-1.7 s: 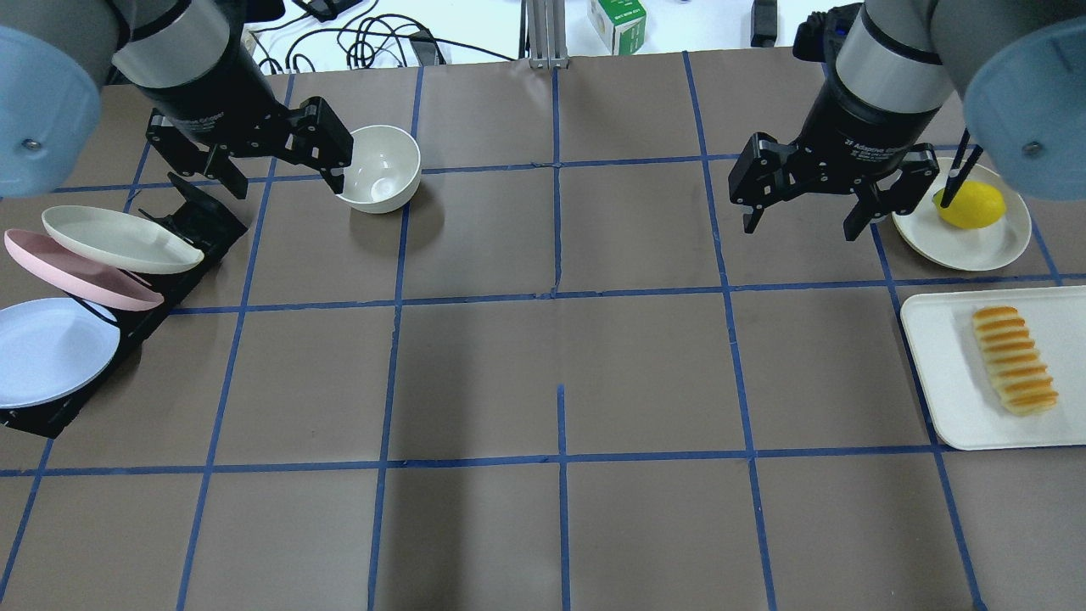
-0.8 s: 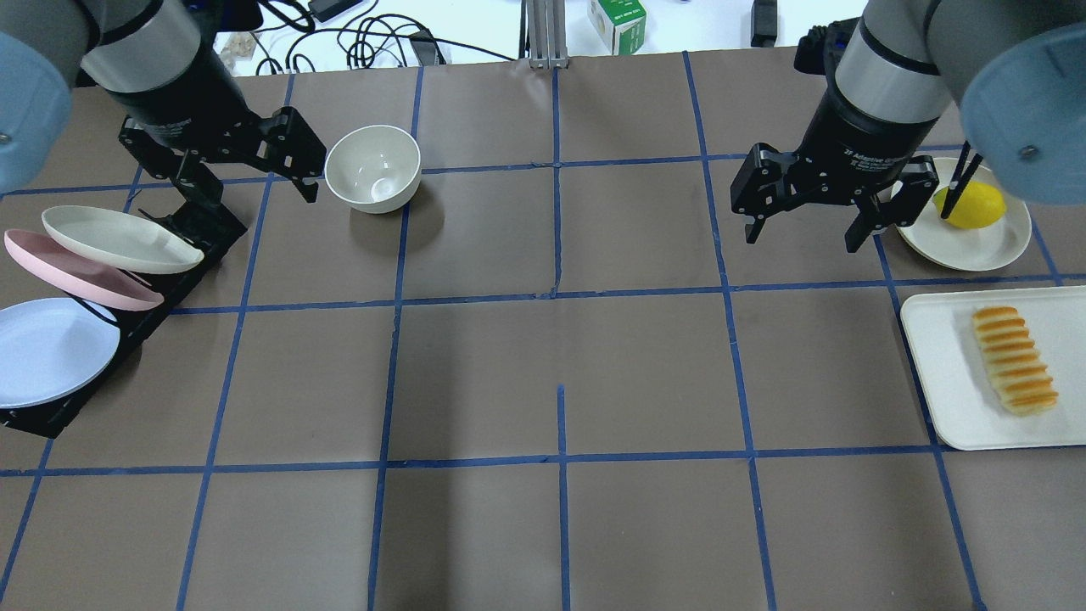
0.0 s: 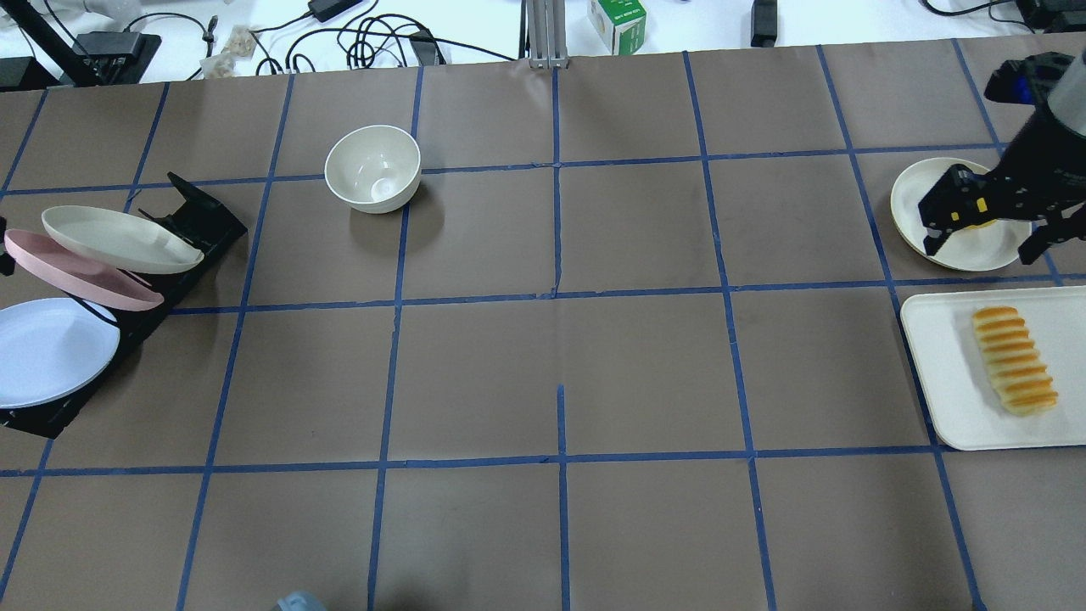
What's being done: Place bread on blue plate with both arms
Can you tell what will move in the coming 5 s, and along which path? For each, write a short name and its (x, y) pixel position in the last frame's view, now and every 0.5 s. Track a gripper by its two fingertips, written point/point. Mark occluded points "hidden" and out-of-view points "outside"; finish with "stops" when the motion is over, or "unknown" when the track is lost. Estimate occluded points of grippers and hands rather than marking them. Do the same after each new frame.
blue plate: (44, 353) (44, 353) (44, 353) (44, 353) (47, 355) (50, 356) (32, 362) (49, 357) (151, 321) (253, 286) (380, 261)
ridged golden bread: (1015, 358) (1015, 358) (1015, 358) (1015, 358) (1013, 361) (1012, 364) (1023, 352) (1022, 323) (982, 287) (942, 250) (880, 226)
robot's left gripper: outside/(9, 270) outside outside outside outside outside outside outside outside (72, 310)/(72, 310) (322, 258)/(322, 258)
robot's right gripper: (929, 251)/(1018, 259) (991, 294)/(1071, 297) (1002, 320)/(1074, 319) (986, 333)/(1050, 334) (977, 342)/(1039, 344) (988, 354)/(1011, 355) (1008, 342)/(1018, 342) (1024, 305)/(1034, 306) (1014, 245)/(1023, 246) (954, 216)/(964, 216) (869, 209)/(879, 210)

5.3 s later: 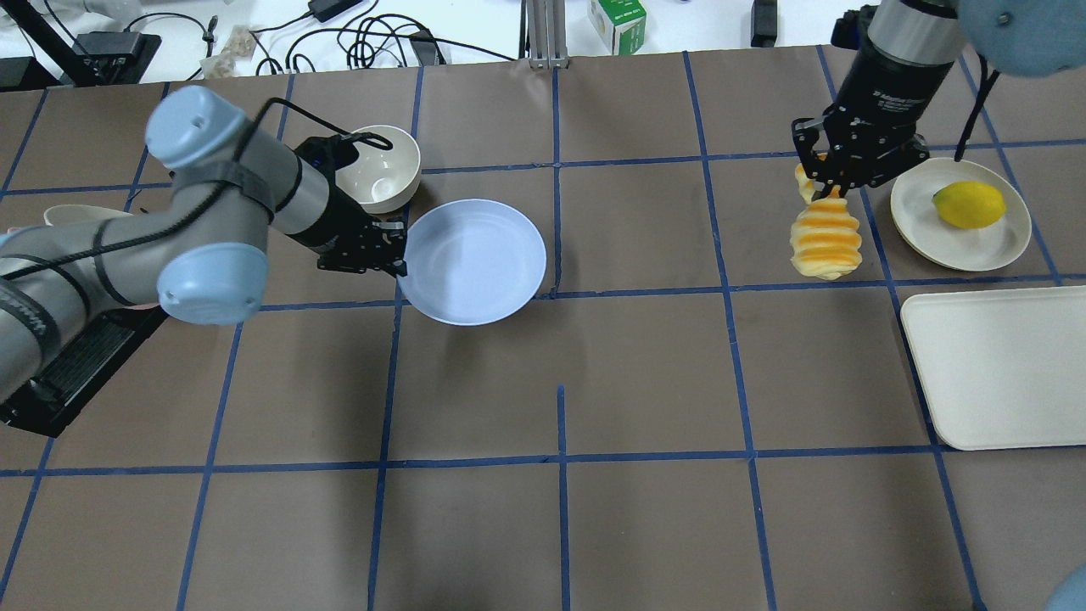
blue plate: (472, 261) (538, 283) (548, 292) (552, 300) stops
ridged golden bread: (825, 226) (728, 236) (660, 253) (596, 270) (569, 299) (561, 323) (559, 319) stops
robot's left gripper: (401, 270)/(401, 270) (477, 296)/(477, 296) (486, 304)/(497, 300) (438, 278)/(492, 261) (348, 248)/(416, 239) (247, 235)/(331, 238) (237, 219)/(323, 223) (253, 210)/(337, 214) (260, 213)/(343, 217) stops
robot's right gripper: (819, 208)/(829, 210) (726, 214)/(735, 216) (644, 223)/(652, 224) (590, 240)/(598, 241) (560, 272)/(568, 272) (555, 307)/(562, 307) (538, 310)/(554, 310) (515, 298)/(570, 300) (519, 278)/(581, 280) (643, 215)/(715, 226) (747, 188)/(833, 195)

